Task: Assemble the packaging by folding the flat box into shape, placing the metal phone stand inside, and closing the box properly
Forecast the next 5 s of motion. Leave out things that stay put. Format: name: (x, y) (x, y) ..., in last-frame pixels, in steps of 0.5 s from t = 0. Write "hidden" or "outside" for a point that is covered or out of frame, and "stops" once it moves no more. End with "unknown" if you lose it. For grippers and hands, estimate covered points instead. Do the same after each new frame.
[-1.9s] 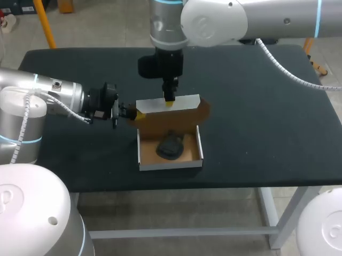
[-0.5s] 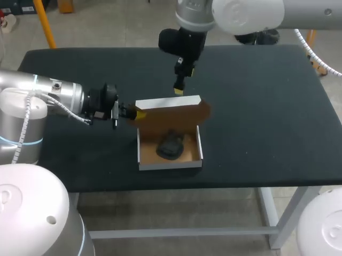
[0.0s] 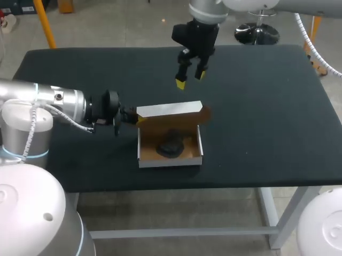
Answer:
white cardboard box: (170, 135) (171, 140) (172, 143) (172, 144) (172, 144) (172, 147) stops
robot's left gripper: (142, 116) (143, 121) (143, 125) (144, 126) (143, 127) (143, 130) (143, 132) (144, 134) (144, 136) stops
robot's right gripper: (191, 80) (194, 83) (196, 84) (197, 85) (200, 87) (205, 94) (205, 95) (206, 105) (206, 117) (205, 124) (205, 127)

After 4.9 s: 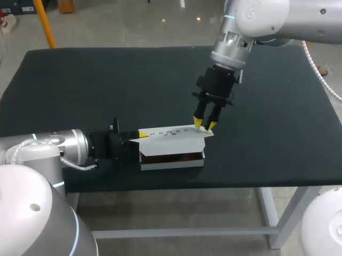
robot's left gripper: (144, 137) (144, 138) (143, 139) (143, 140) (144, 141) (140, 139) (125, 143) (107, 131) (113, 128) (113, 118) (120, 114)
robot's right gripper: (205, 127) (205, 130) (204, 130) (204, 129) (202, 130) (203, 131) (203, 131) (203, 132) stops

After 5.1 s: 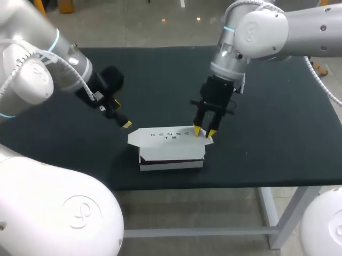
robot's left gripper: (121, 114) (121, 112) (124, 110) (128, 107) (135, 121) (135, 128) (137, 134) (137, 140) stops

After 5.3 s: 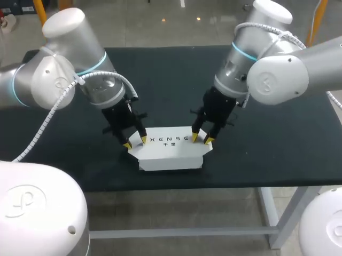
robot's left gripper: (136, 142) (136, 142) (136, 142) (136, 144) (137, 147) stops
robot's right gripper: (202, 139) (204, 143) (205, 146) stops

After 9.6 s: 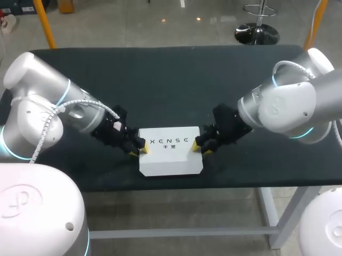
robot's left gripper: (140, 150) (140, 150) (140, 150) (140, 150) (140, 150) (141, 149) (141, 149) (141, 147) (141, 147) (141, 146) (141, 143)
robot's right gripper: (201, 149) (201, 149) (201, 149) (200, 149) (201, 148) (202, 147) (202, 147) (202, 146) (202, 145) (202, 144) (201, 141)

